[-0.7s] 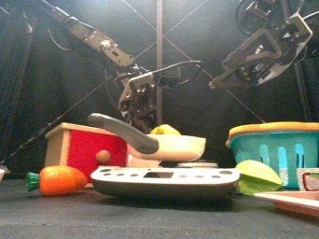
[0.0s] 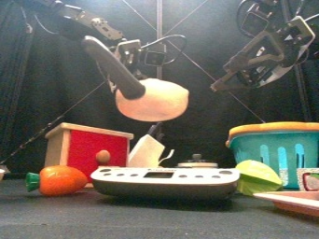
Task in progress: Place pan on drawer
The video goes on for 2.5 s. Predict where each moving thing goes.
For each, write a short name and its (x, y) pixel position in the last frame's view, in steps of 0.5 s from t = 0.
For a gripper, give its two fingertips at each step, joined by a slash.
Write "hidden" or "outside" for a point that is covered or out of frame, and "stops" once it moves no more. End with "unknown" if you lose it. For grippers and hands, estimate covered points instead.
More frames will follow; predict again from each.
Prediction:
cream pan with gray handle: (141, 90) (104, 79) (86, 106) (87, 110) (89, 114) (90, 118)
yellow toy food: hidden hidden (88, 104) (90, 108) (92, 112) (93, 116)
left gripper: (127, 97)/(134, 95) (92, 85)/(98, 83) (70, 109)/(75, 107) (70, 113)/(76, 111) (71, 118)/(76, 116) (71, 122)/(77, 120)
right gripper: (211, 86)/(214, 91) (211, 87)/(214, 91) (211, 88)/(214, 92) (211, 91)/(214, 95) (211, 94)/(213, 98) (210, 97)/(213, 101)

